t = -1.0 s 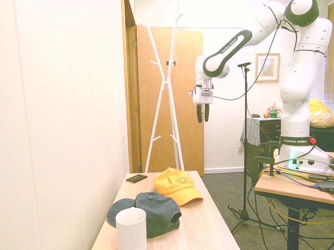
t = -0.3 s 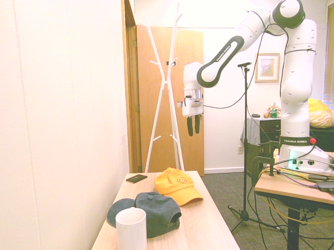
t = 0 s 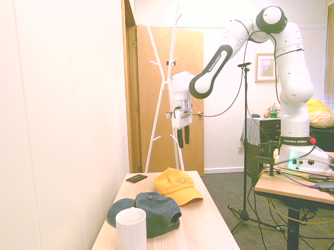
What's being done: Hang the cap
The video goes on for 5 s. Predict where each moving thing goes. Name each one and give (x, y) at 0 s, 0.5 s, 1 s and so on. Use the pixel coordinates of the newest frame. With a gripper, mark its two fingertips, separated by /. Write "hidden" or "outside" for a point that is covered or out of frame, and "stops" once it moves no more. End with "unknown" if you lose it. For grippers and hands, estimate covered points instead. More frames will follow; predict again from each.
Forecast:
yellow smiley cap: (177, 186) (177, 186) (177, 186) (177, 186) (177, 186) (178, 184) (177, 168) (175, 138) (174, 108) (172, 77) (172, 58)
robot gripper: (182, 148)/(187, 144) (170, 165)/(176, 159) (166, 172)/(172, 166) (167, 172)/(172, 167) (169, 172)/(171, 168) (170, 168)/(172, 167) (172, 152)/(173, 150) (171, 122)/(172, 121) (170, 94)/(171, 92) (170, 66)/(171, 64) (170, 48)/(171, 47)

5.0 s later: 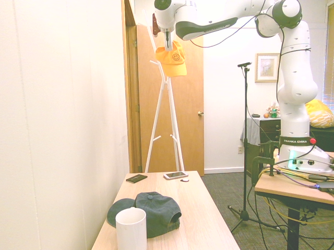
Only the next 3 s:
yellow smiley cap: (172, 58) (172, 64) (171, 76) (170, 77) (172, 78) (173, 78) (174, 79)
robot gripper: (170, 48)/(171, 47) (170, 55)/(171, 53) (168, 65)/(169, 63) (167, 68)/(169, 61) (164, 68)/(167, 60) (161, 67)/(164, 60) (159, 67)/(162, 59)

